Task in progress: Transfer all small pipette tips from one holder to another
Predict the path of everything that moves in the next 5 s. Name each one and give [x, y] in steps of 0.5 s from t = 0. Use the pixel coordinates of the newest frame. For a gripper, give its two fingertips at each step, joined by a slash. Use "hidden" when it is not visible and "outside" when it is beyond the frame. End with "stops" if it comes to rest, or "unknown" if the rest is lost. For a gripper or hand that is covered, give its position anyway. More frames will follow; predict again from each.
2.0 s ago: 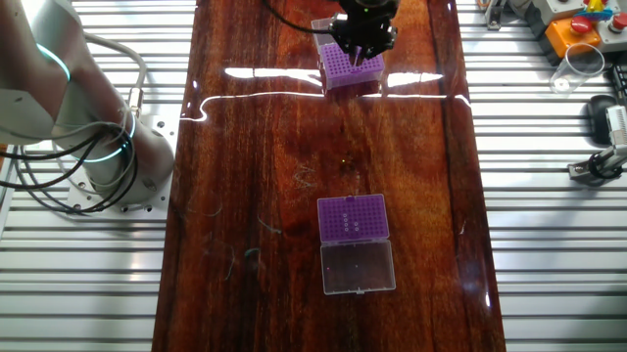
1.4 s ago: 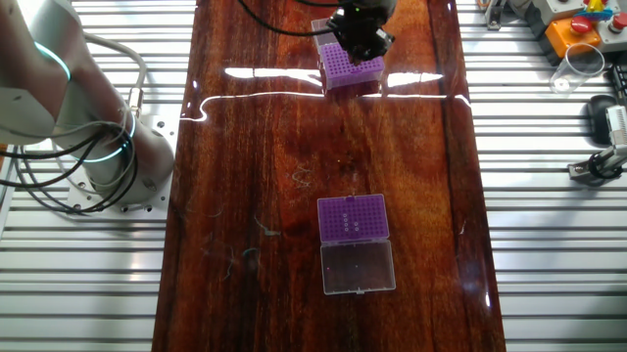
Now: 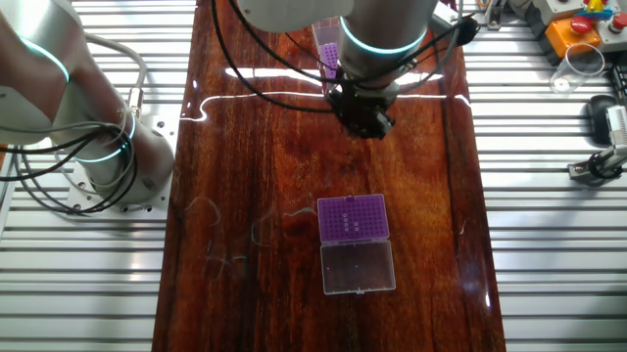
gripper: [353, 134]/[354, 135] [353, 138]/[354, 139] [352, 183]/[353, 184] [358, 216]/[359, 217] stops

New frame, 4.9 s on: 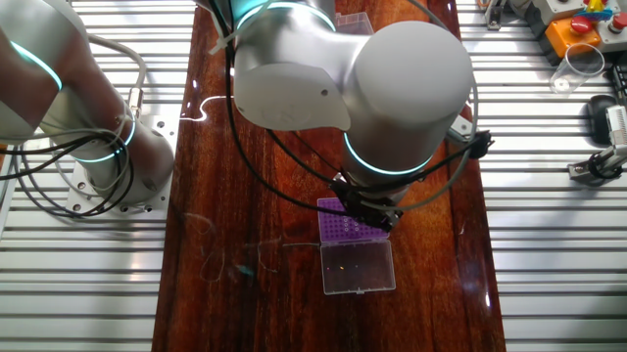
gripper: [358, 217]/[359, 218] [358, 217]/[359, 218] [356, 217]/[357, 218] [357, 218]/[358, 219] [357, 220]/[358, 221] [351, 215]/[365, 225] [360, 183]/[368, 190] [360, 167]/[360, 167] [365, 167]/[365, 167] [393, 181]/[393, 181] [391, 180]/[391, 180]

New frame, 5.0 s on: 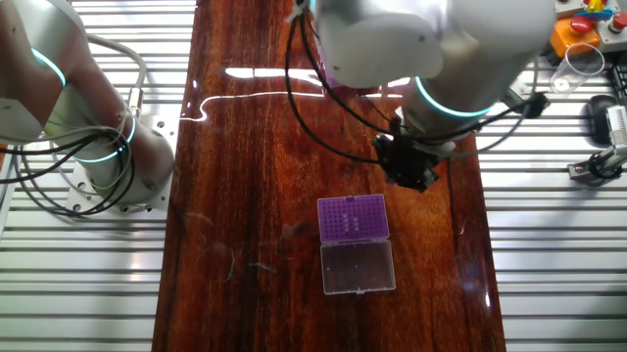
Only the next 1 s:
gripper: [391, 180]/[391, 180] [387, 163]/[387, 163] [410, 170]/[410, 170]

